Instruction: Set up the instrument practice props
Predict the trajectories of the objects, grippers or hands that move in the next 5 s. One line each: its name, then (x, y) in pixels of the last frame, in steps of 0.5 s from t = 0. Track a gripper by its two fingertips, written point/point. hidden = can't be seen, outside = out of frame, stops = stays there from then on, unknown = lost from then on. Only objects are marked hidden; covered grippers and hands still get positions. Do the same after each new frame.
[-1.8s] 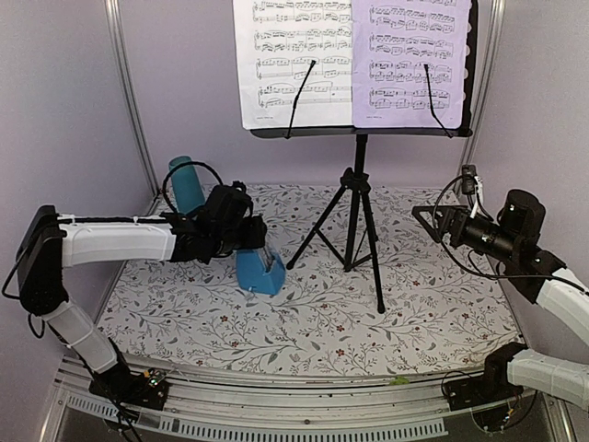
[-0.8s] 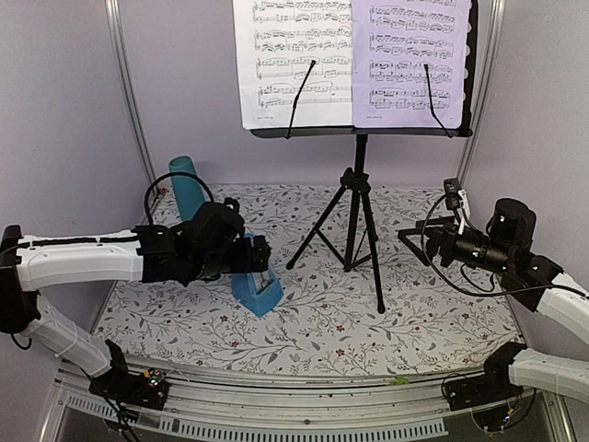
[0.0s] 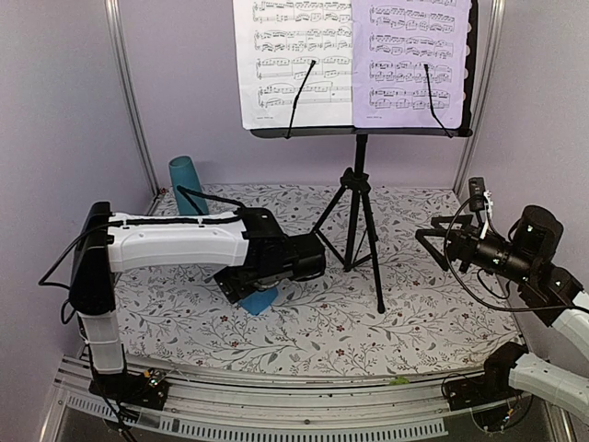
blue metronome: (255, 279) (254, 279) (245, 275) (236, 272) (229, 270) (226, 268) (225, 265) (227, 259) (242, 266) (261, 279) (295, 253)
clear plastic metronome cover: (260, 270) (257, 270) (245, 265) (235, 263) (226, 261) (221, 258) (219, 256) (221, 249) (230, 258) (241, 273) (269, 253)
robot's left gripper: (227, 284)/(262, 261) (223, 273)/(257, 252) (221, 262)/(254, 245) (210, 267)/(241, 260) (209, 258)/(246, 255) (204, 247)/(240, 244) (202, 241)/(236, 242) (211, 235)/(234, 237) (217, 240)/(237, 244) (245, 248)/(260, 261) (282, 223)/(298, 251)
robot's right gripper: (417, 234)/(431, 222) (416, 235)/(431, 223) (416, 235)/(431, 223) (414, 235)/(429, 224) (408, 237)/(426, 232) (414, 237)/(430, 238) (405, 244)/(424, 244) (403, 249)/(421, 245) (378, 272)/(399, 259) (346, 286)/(366, 265) (346, 281)/(348, 269)

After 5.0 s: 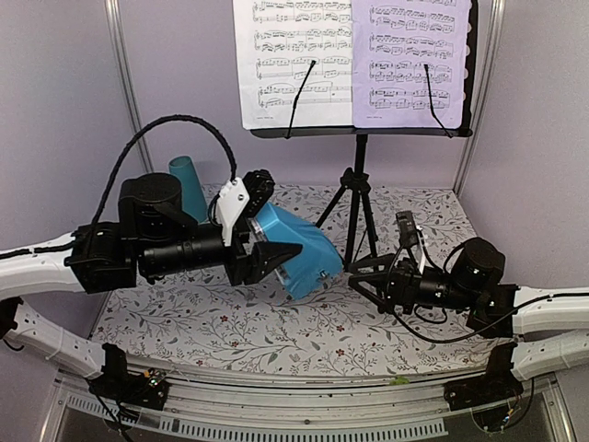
blue metronome: (296, 250) (316, 221) (327, 211) (333, 206) (335, 200) (333, 203) (331, 203) (330, 203) (329, 205) (324, 207) (309, 205)
clear plastic metronome cover: (270, 251) (289, 228) (297, 217) (301, 213) (302, 207) (302, 209) (301, 210) (300, 210) (300, 212) (296, 219) (282, 231)
robot's left gripper: (284, 216)/(300, 246) (301, 186)/(319, 222) (313, 175)/(333, 212) (320, 168)/(339, 206) (319, 162)/(340, 199) (318, 165)/(339, 202) (317, 167)/(338, 203) (315, 165)/(337, 200) (314, 169)/(337, 203) (314, 174)/(337, 208) (289, 188)/(316, 222)
robot's right gripper: (349, 281)/(350, 269) (360, 257)/(354, 244) (376, 243)/(370, 230) (370, 254)/(364, 240) (367, 243)/(364, 239) (371, 233)/(370, 232) (366, 237)/(365, 237) (366, 233)/(365, 233) (363, 233)/(363, 233) (363, 232)/(362, 233) (352, 228)/(352, 228)

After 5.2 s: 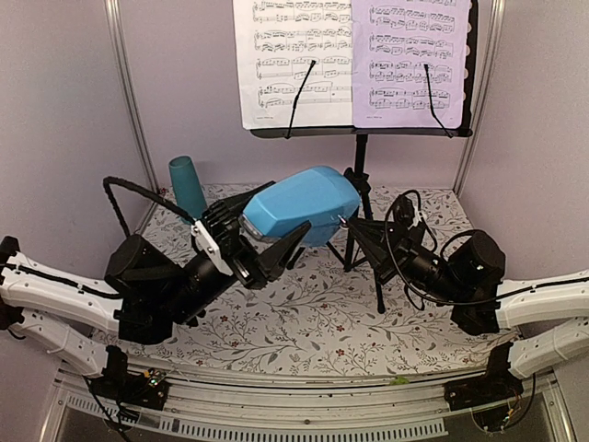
blue metronome: (304, 204) (298, 210) (295, 208) (308, 214) (323, 213) (327, 207) (329, 206) stops
clear plastic metronome cover: (277, 236) (272, 239) (273, 210) (301, 201) (324, 199) (329, 193) (332, 192) (334, 192) (336, 192) (338, 192) (334, 196)
robot's left gripper: (278, 188)/(308, 223) (267, 187)/(303, 221) (269, 169)/(301, 193) (306, 163)/(339, 187) (333, 175)/(362, 202) (332, 157)/(364, 184) (337, 162)/(368, 190) (339, 162)/(370, 190) stops
robot's right gripper: (349, 221)/(349, 222) (350, 215)/(347, 218) (372, 202)/(372, 215) (355, 250)/(383, 231) (352, 247)/(385, 223) (341, 253)/(376, 227) (338, 238)/(375, 216) (342, 236)/(372, 218) (343, 237)/(363, 224) (346, 236)/(357, 228) (346, 237)/(347, 237)

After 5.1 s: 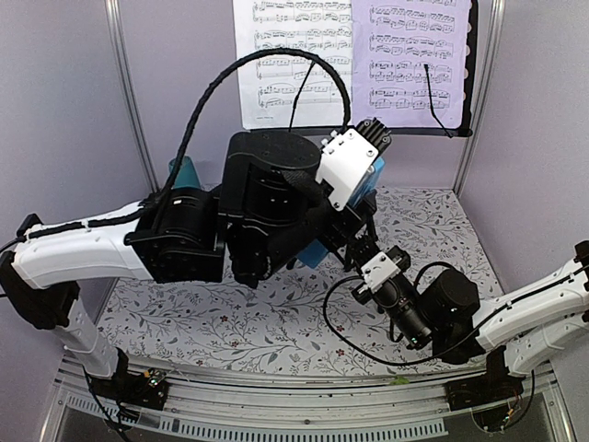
blue metronome: (332, 209) (320, 206) (307, 206) (298, 202) (290, 207) (284, 214) (287, 242) (295, 282) (296, 316) (307, 326) (307, 325)
clear plastic metronome cover: (333, 196) (309, 203) (285, 216) (269, 226) (262, 239) (257, 250) (259, 253) (274, 274) (283, 306) (293, 316) (293, 314)
robot's left gripper: (340, 164)/(372, 193) (316, 164)/(352, 194) (291, 171)/(329, 204) (271, 175)/(309, 211) (261, 190)/(299, 228) (253, 200)/(291, 236) (263, 211)/(294, 242) (284, 246)/(305, 270) (302, 287)/(313, 310) (313, 295)/(320, 321) (313, 279)/(323, 314)
robot's right gripper: (346, 238)/(347, 237) (348, 231)/(348, 231) (337, 229)/(337, 229) (334, 223)/(334, 223) (329, 223)/(329, 224) (328, 222)/(323, 228) (371, 201)/(355, 231) (353, 236)/(370, 235) (360, 234)/(380, 222) (345, 260)/(364, 234) (338, 288)/(346, 246)

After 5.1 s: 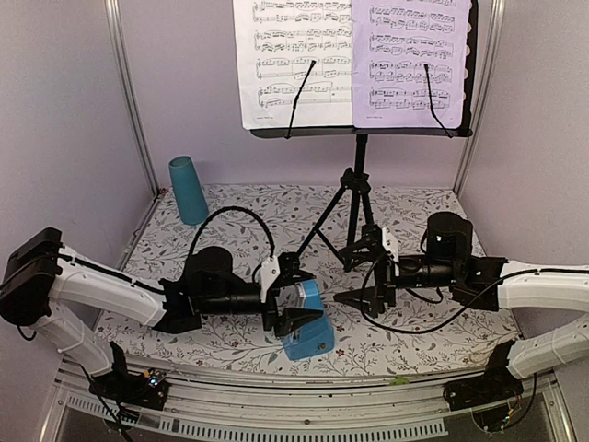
robot's left gripper: (312, 278)/(322, 313) (294, 278)/(304, 312) (292, 284)/(300, 314) (300, 287)/(305, 310) (302, 290)/(304, 309) (300, 289)/(303, 308) (298, 289)/(300, 307) (295, 287)/(298, 306) (294, 282)/(298, 304) (298, 255)/(302, 283) (297, 272)/(298, 297)
robot's right gripper: (335, 296)/(340, 253) (319, 300)/(315, 258) (316, 308)/(308, 273) (315, 308)/(308, 282) (312, 303)/(308, 285) (309, 303)/(306, 285) (306, 304)/(304, 285) (304, 303)/(302, 284) (302, 301)/(300, 282) stops

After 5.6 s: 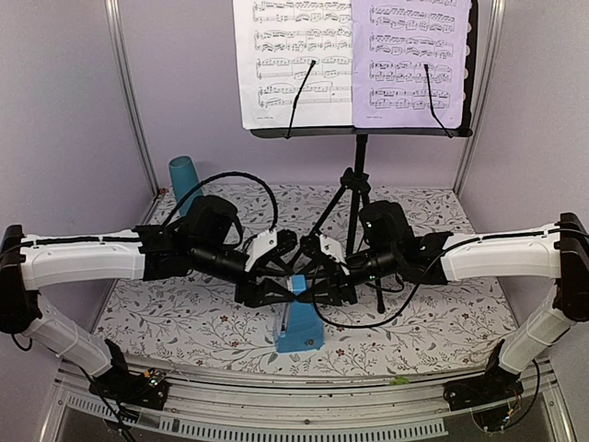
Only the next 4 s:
blue metronome: (298, 319) (297, 319) (293, 320) (290, 320) (286, 320) (284, 319) (285, 318) (291, 313) (299, 307)
clear plastic metronome cover: (283, 307) (281, 307) (278, 308) (274, 308) (272, 307) (270, 306) (272, 305) (276, 297) (276, 288)
robot's left gripper: (292, 275)/(294, 298) (291, 281)/(292, 298) (283, 283)/(284, 299) (281, 282)/(283, 298) (280, 283)/(283, 301) (278, 280)/(280, 295) (281, 280)/(285, 298) (280, 265)/(283, 281) (275, 259)/(277, 276)
robot's right gripper: (299, 299)/(298, 279) (298, 299)/(298, 279) (291, 300)/(290, 280) (290, 299)/(290, 280) (290, 300)/(289, 282) (288, 298)/(288, 279) (291, 297)/(291, 279) (297, 288)/(299, 270) (297, 285)/(300, 267)

